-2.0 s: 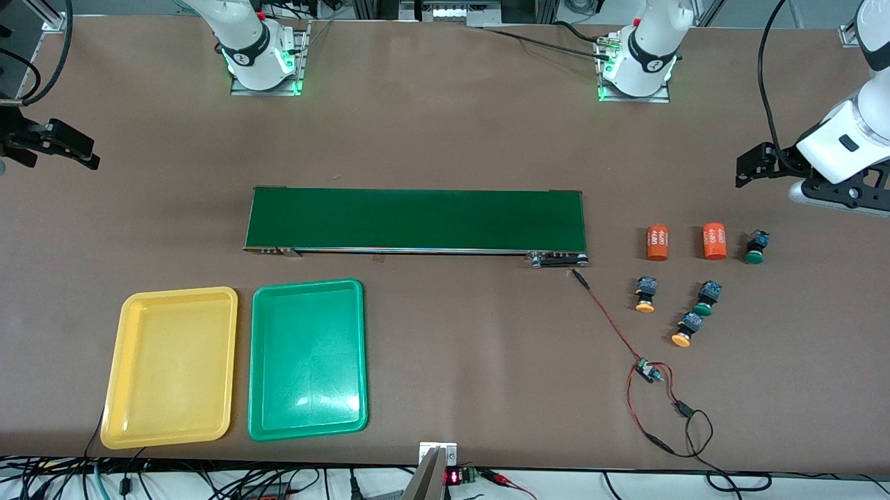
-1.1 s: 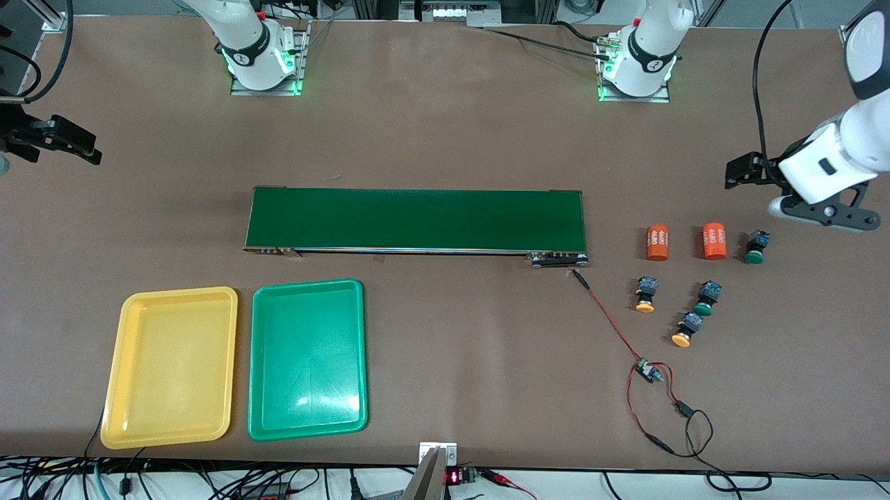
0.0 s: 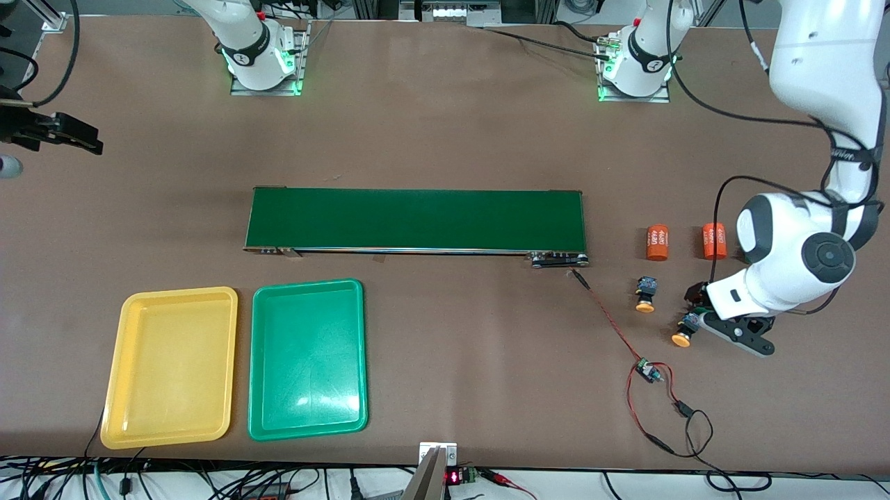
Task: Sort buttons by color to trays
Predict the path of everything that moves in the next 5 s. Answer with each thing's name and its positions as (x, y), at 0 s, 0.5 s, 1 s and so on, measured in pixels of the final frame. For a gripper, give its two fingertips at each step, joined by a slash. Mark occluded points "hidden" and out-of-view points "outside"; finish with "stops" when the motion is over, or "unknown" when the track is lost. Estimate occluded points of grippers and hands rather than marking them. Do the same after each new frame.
yellow push button: (686, 329) (686, 329) (681, 329) (654, 314) (622, 289) hidden hidden hidden (543, 222) (535, 222) (527, 222)
robot's left gripper: (691, 308)/(730, 328) (676, 315)/(711, 335) (677, 320)/(694, 330) (653, 302)/(669, 310) (589, 255)/(605, 259) (557, 216)/(573, 217) (552, 216)/(581, 219) (576, 212)/(618, 215) (634, 235)/(674, 241) (647, 253)/(682, 259) (638, 236)/(670, 243)
robot's right gripper: (41, 146)/(99, 150) (78, 189)/(134, 189) (20, 181)/(82, 185) (1, 171)/(66, 176) (16, 170)/(79, 174) (15, 170)/(78, 174) (12, 175)/(75, 179) (7, 174)/(69, 179) (8, 174)/(71, 179) (17, 180)/(77, 185) (33, 187)/(92, 190)

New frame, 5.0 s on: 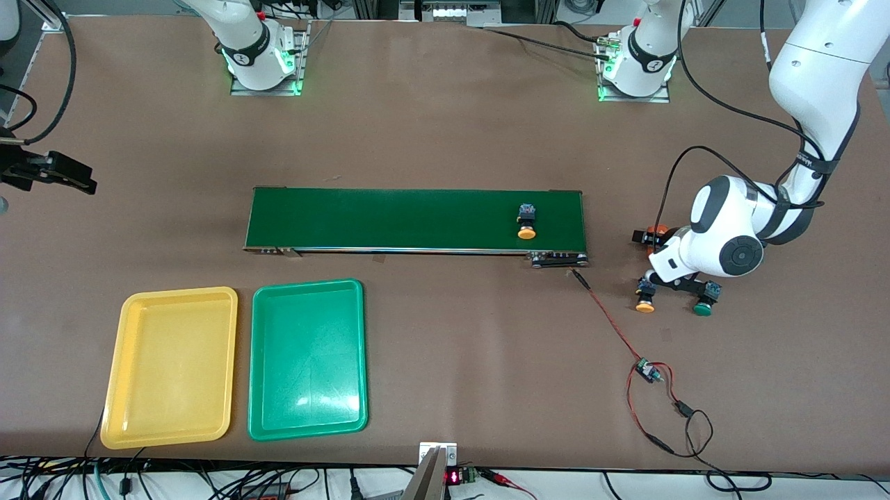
yellow push button: (527, 222) (516, 222) (508, 221) (499, 221) (490, 221) (481, 221) (473, 221) (464, 221) (456, 221) (447, 221) (437, 220)
orange cylinder: (658, 242) (658, 243) hidden hidden hidden hidden (540, 215) (531, 215) (523, 214) (513, 214) (504, 214)
robot's left gripper: (638, 237)/(670, 243) (645, 240)/(663, 244) (634, 229)/(652, 240) (597, 213)/(609, 230) (565, 201)/(573, 219) (551, 202)/(557, 222) (555, 201)/(569, 236) (600, 219)/(635, 245) (648, 270)/(687, 287) (636, 288)/(674, 298) (629, 285)/(659, 295)
robot's right gripper: (33, 186)/(92, 190) (37, 184)/(96, 187) (34, 183)/(92, 187) (28, 182)/(86, 187) (21, 181)/(79, 186) (17, 185)/(75, 191) outside/(49, 175) (24, 201)/(79, 208) (45, 220)/(99, 224) (95, 231)/(145, 232) (213, 231)/(259, 230)

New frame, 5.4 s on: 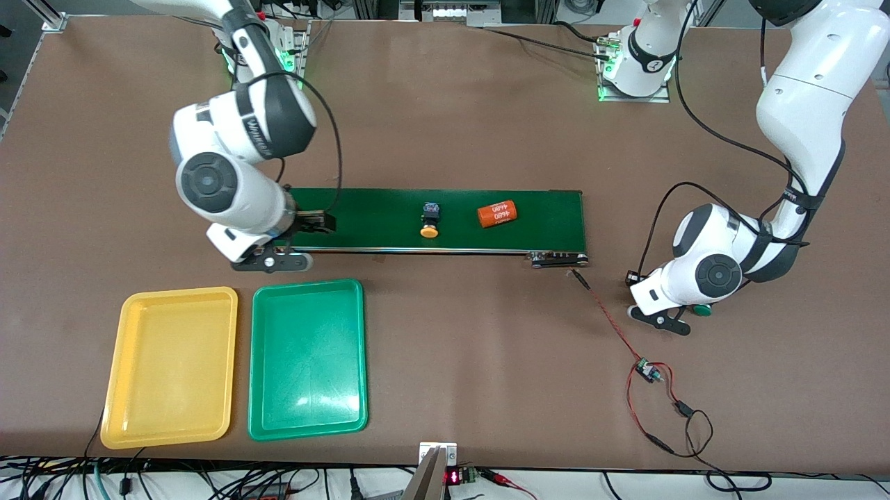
yellow push button: (430, 219) (420, 219) (410, 220) (400, 221) (390, 227) (356, 244) (285, 276) (224, 300) (186, 314) (173, 322) (175, 324)
yellow push button: hidden hidden hidden hidden hidden hidden hidden (533, 219) (523, 219) (514, 219) (504, 219)
orange cylinder: (496, 214) (487, 214) (478, 214) (468, 214) (458, 214) (448, 214) (439, 214) (429, 214) (419, 214) (410, 214) (399, 214)
robot's left gripper: (634, 286)/(650, 291) (613, 262)/(630, 266) (577, 228)/(594, 230) (560, 217)/(576, 219) (551, 212)/(574, 214) (558, 215)/(598, 219) (643, 254)/(684, 258) (688, 286)/(725, 303) (696, 277)/(728, 297) (697, 285)/(719, 300) (700, 289)/(713, 299)
robot's right gripper: (278, 230)/(322, 230) (337, 224)/(378, 230) (373, 217)/(411, 224) (375, 219)/(411, 226) (382, 224)/(398, 227) (354, 245)/(371, 249) (281, 278)/(297, 284) (211, 305)/(227, 310) (178, 322)/(194, 323) (163, 329)/(180, 327) (150, 330)/(191, 326)

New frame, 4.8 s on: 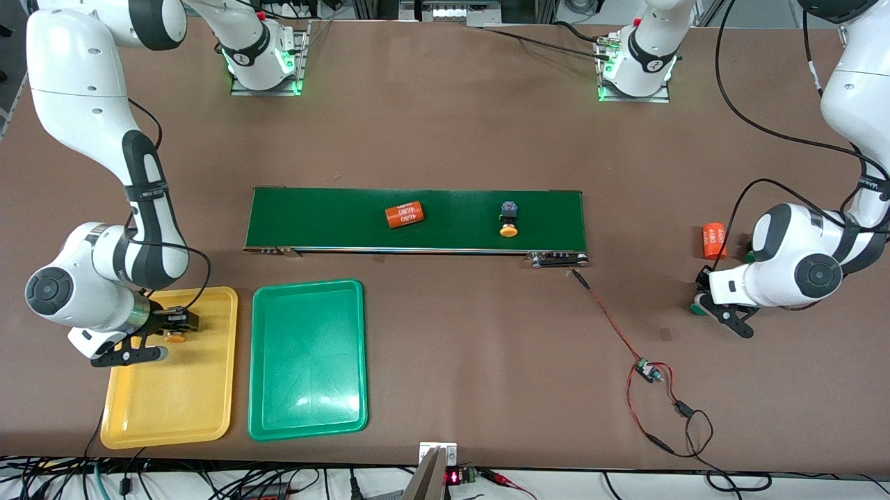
yellow push button: (509, 219) (500, 219) (490, 219) (481, 219) (472, 219) (462, 219) (454, 219) (446, 220) (440, 221) stops
orange cylinder: (405, 214) (394, 214) (386, 214) (375, 214) (367, 214) (358, 214) (350, 214) (341, 214) (331, 214) (319, 214) (310, 214)
green push button: (704, 299) (700, 301) (676, 282) (608, 248) (575, 228) hidden hidden (545, 222) (536, 222) (525, 222) (516, 222)
robot's left gripper: (700, 287)/(713, 297) (698, 291)/(711, 302) (671, 268)/(686, 276) (592, 229)/(608, 232) (568, 219)/(585, 221) (554, 213)/(569, 215) (541, 208)/(574, 211) (605, 233)/(644, 234) (681, 257)/(723, 267) (722, 255)/(762, 271) (724, 245)/(761, 260)
robot's right gripper: (161, 331)/(191, 327) (132, 313)/(175, 311) (110, 291)/(154, 296) (116, 289)/(161, 292) (206, 271)/(252, 272) (293, 248)/(338, 250) (347, 231)/(389, 235) (399, 220)/(439, 223) (418, 226)/(455, 228) (428, 229)/(444, 229) (429, 231)/(445, 231)

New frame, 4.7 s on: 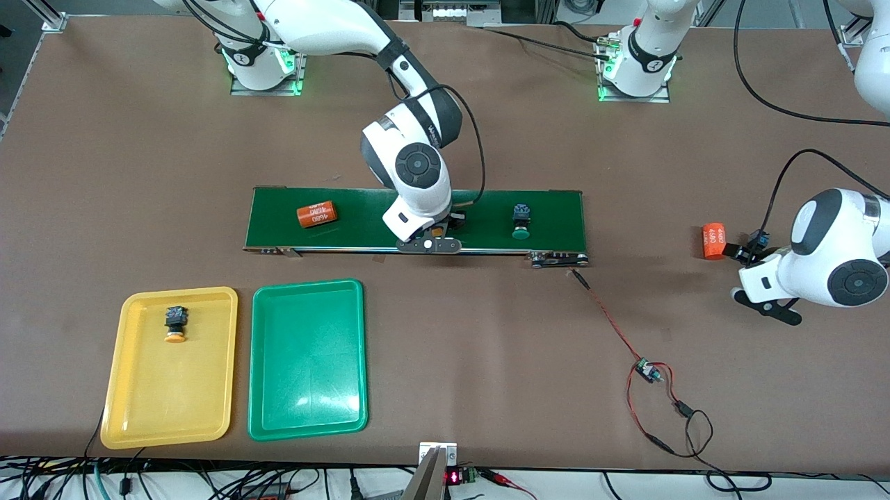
yellow push button: (438, 221) (437, 222) (369, 256) (294, 291) (213, 315) (202, 327) stops
orange cylinder: (316, 214) (306, 214) (298, 214) (290, 214) (280, 214) (270, 214) (260, 214) (250, 214) (230, 230) (213, 244) hidden
orange cylinder: (713, 240) (713, 240) (713, 240) (712, 241) (708, 246) hidden hidden (547, 211) (538, 210) (528, 210) (519, 212)
green push button: (521, 222) (512, 222) (504, 222) (495, 222) (484, 221) (475, 221) (465, 221) (455, 221) (445, 221) (435, 221) (425, 221)
robot's left gripper: (730, 252)/(769, 268) (718, 241)/(749, 255) (712, 234)/(734, 244) (706, 235)/(725, 243) (697, 242)/(715, 252) (653, 232)/(665, 250) (578, 208)/(584, 229) (556, 202)/(560, 222) (561, 196)/(570, 233) (626, 231)/(658, 261) (690, 257)/(730, 279)
robot's right gripper: (427, 229)/(443, 230) (430, 231)/(447, 231) (365, 264)/(382, 267) (265, 303)/(283, 307) (192, 331)/(211, 331) (188, 341)/(206, 339) (183, 341)/(216, 338) (146, 334)/(191, 332) (139, 320)/(186, 318) (183, 297)/(228, 299) (274, 258)/(318, 266)

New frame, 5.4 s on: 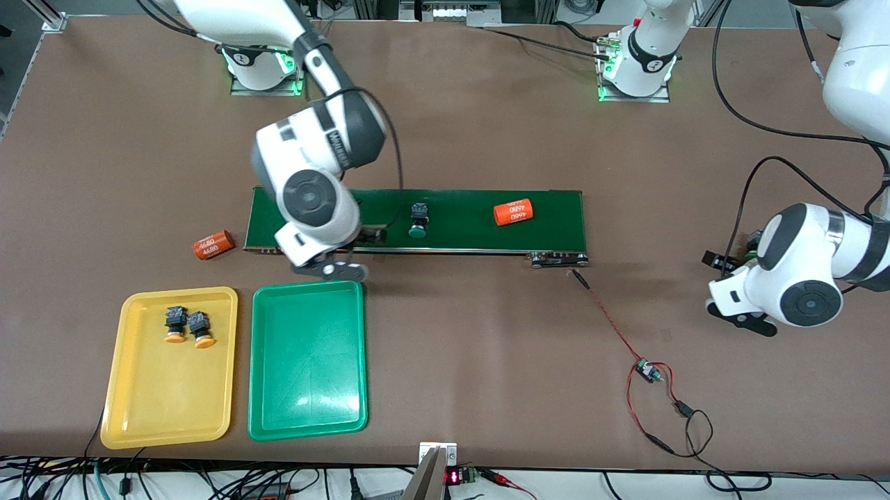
orange cylinder: (513, 212) (504, 212) (496, 212) (486, 212) (477, 212) (468, 212) (460, 212) (452, 214) (444, 216) (437, 214) (432, 215)
green push button: (419, 221) hidden hidden hidden hidden hidden (284, 299) (263, 331) (275, 336) stops
green push button: (756, 247) (756, 247) (756, 247) hidden hidden hidden hidden hidden hidden hidden (534, 218)
robot's left gripper: (714, 258)/(756, 273) (742, 254)/(781, 265) (746, 238)/(781, 250) (748, 235)/(760, 240) (747, 242)/(760, 249) (656, 219)/(666, 229) (605, 214)/(613, 225) (591, 215)/(597, 227) (562, 210)/(567, 223) (559, 202)/(572, 233) (608, 219)/(641, 248)
robot's right gripper: (327, 233)/(370, 239) (367, 219)/(407, 225) (374, 222)/(411, 228) (381, 223)/(398, 225) (388, 222)/(401, 225) (347, 249)/(360, 254) (277, 299)/(292, 302) (248, 343)/(264, 344) (265, 344)/(279, 344) (269, 340)/(285, 340) (230, 330)/(273, 330)

